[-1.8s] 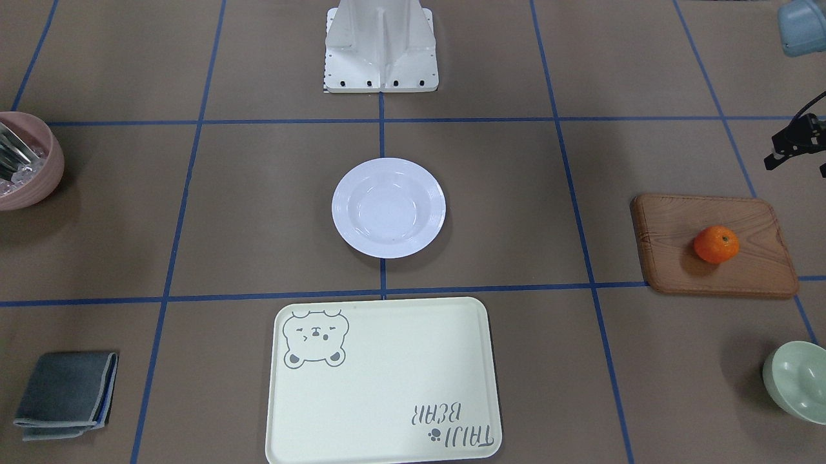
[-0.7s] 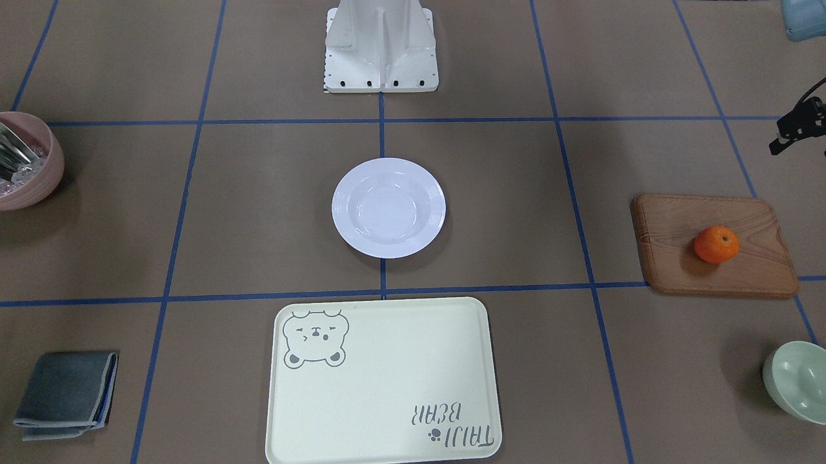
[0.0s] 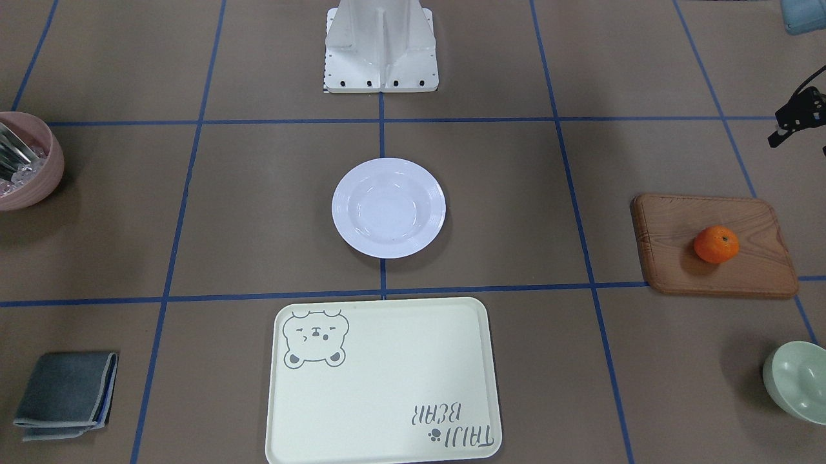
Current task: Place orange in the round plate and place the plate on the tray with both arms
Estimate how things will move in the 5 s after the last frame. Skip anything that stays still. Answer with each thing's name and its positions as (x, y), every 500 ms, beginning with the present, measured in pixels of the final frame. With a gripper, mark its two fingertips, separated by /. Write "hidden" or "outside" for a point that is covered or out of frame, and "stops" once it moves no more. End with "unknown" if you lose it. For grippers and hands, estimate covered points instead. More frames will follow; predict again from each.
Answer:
orange: (716, 245) (716, 245) (716, 245) (716, 245) (716, 245) (716, 245) (716, 245) (716, 245) (671, 242) (614, 239) (556, 236)
robot's left gripper: (822, 153)/(771, 142) (819, 154)/(771, 142) (796, 197)/(749, 186) (764, 223)/(717, 213) (746, 235)/(700, 228) (741, 245)/(697, 237) (739, 247)/(695, 240) (734, 248)/(691, 241) (727, 249)/(694, 243) (686, 255)/(654, 254) (570, 232)/(539, 238)
robot's right gripper: outside outside outside outside (16, 171)/outside (22, 171)/outside (24, 172)/outside (25, 172)/outside (26, 172)/outside (27, 172)/outside (45, 176)/outside

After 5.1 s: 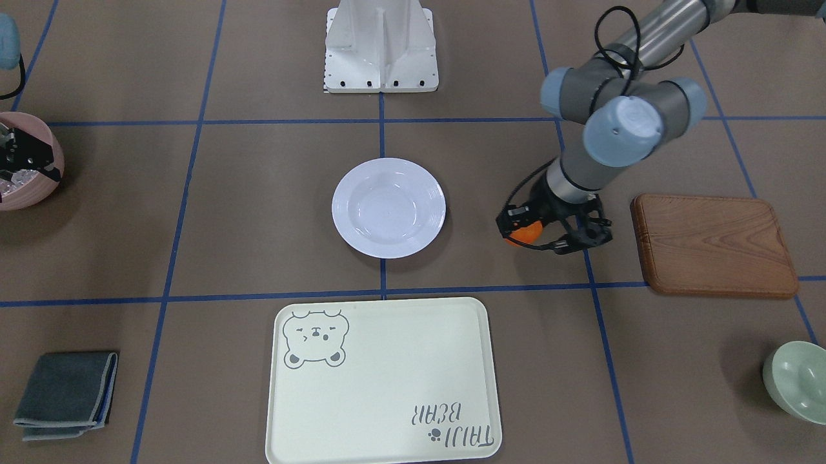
orange: (524, 228) (437, 205) (399, 199) (391, 200) stops
robot's left gripper: (538, 225)/(507, 232) (453, 201)/(420, 208) (410, 191)/(377, 198) (405, 194)/(373, 201) (406, 199)/(374, 206) (414, 199)/(373, 207) (438, 192)/(395, 199) (494, 193)/(450, 200) (510, 196)/(467, 204) stops
robot's right gripper: (58, 178)/(4, 198) (130, 174)/(79, 192) (194, 172)/(146, 188) (238, 170)/(192, 184) (264, 172)/(218, 184) (279, 176)/(234, 188) (304, 184)/(260, 193) (329, 206)/(295, 211) (348, 206)/(321, 207) (352, 203)/(330, 204) (353, 201)/(332, 202)

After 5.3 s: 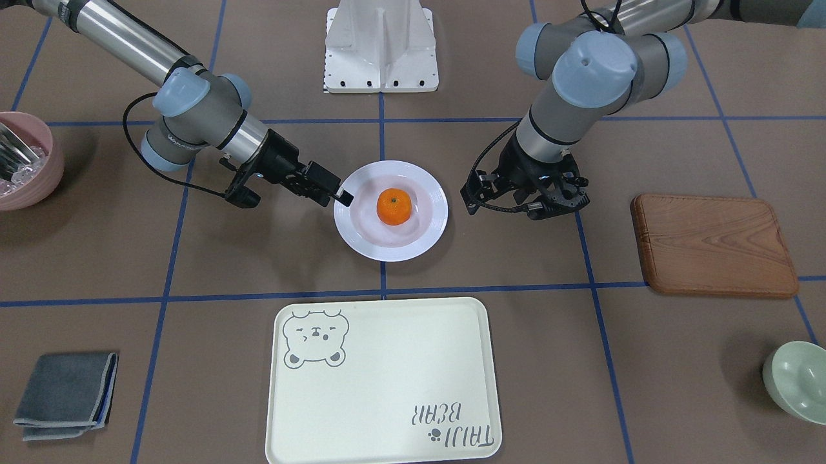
orange: (394, 206) (395, 207) (396, 207) (397, 207) (401, 219) (405, 230) (406, 248) (395, 297) (385, 346) (379, 381) (381, 390)
white round plate: (391, 210) (392, 211) (393, 211) (394, 211) (395, 216) (396, 220) (397, 232) (392, 280) (387, 327) (386, 361) (389, 371)
robot's left gripper: (515, 200)/(471, 208) (515, 200)/(471, 208) (515, 200)/(472, 209) (515, 199)/(472, 208) (515, 199)/(471, 207) (516, 197)/(472, 204) (528, 192)/(484, 200) (548, 183)/(505, 191) stops
robot's right gripper: (350, 201)/(328, 203) (353, 199)/(331, 200) (361, 199)/(341, 200) (365, 198)/(351, 199) (364, 197)/(360, 198) (364, 197)/(363, 197) (358, 210)/(357, 210) (366, 241)/(365, 241) (370, 284)/(370, 283) (376, 315)/(376, 314) (379, 323)/(379, 320)

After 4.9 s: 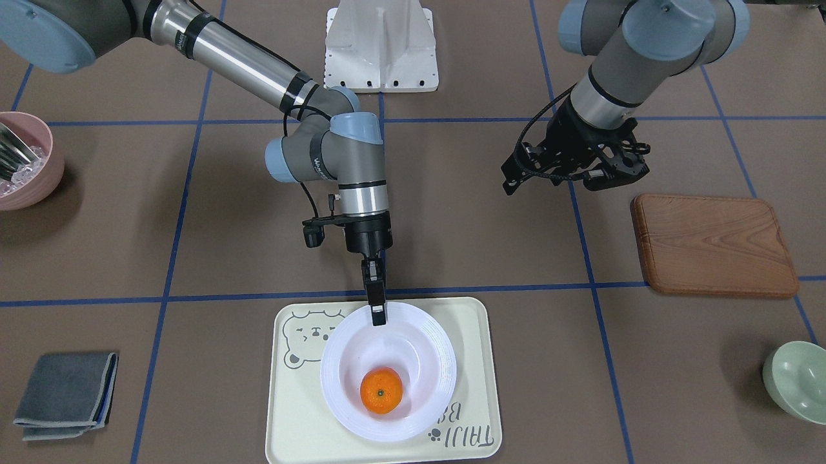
robot's left gripper: (551, 182)/(508, 189) (550, 183)/(507, 190) (550, 185)/(507, 193) (565, 190)/(521, 195) (641, 194)/(594, 193) (749, 195)/(696, 189) outside/(780, 189) outside/(794, 180) outside/(791, 166) outside/(812, 133) outside
robot's right gripper: (379, 322)/(378, 320) (384, 318)/(381, 305) (371, 276)/(365, 262) (319, 250)/(300, 241) (185, 255)/(155, 250) (20, 241)/outside outside outside outside outside outside

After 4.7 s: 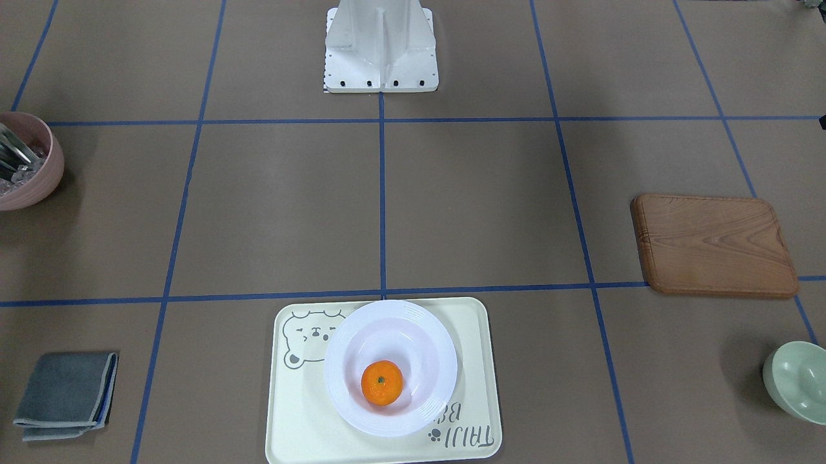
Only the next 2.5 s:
robot's left gripper: outside/(823, 127) outside outside outside/(823, 152) outside outside

